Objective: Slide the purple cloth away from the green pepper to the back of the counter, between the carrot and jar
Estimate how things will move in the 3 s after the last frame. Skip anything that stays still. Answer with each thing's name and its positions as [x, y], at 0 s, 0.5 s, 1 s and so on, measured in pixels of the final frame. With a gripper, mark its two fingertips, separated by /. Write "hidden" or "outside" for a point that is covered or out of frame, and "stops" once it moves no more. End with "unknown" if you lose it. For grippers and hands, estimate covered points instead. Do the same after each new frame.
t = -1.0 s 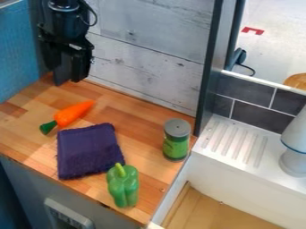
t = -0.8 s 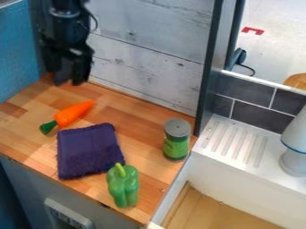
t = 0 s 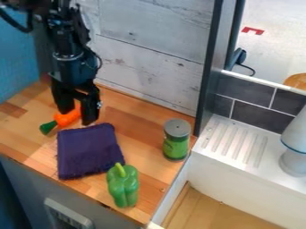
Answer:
purple cloth: [89, 151] [89, 151] [89, 151] [93, 146] [100, 138] [113, 125] [124, 114]
black robot gripper: [65, 113]/[87, 125] [58, 131]/[80, 145] [56, 143]/[79, 158] [63, 147]/[85, 160] [73, 144]/[95, 156] [88, 132]/[111, 141] [99, 120]/[123, 131]

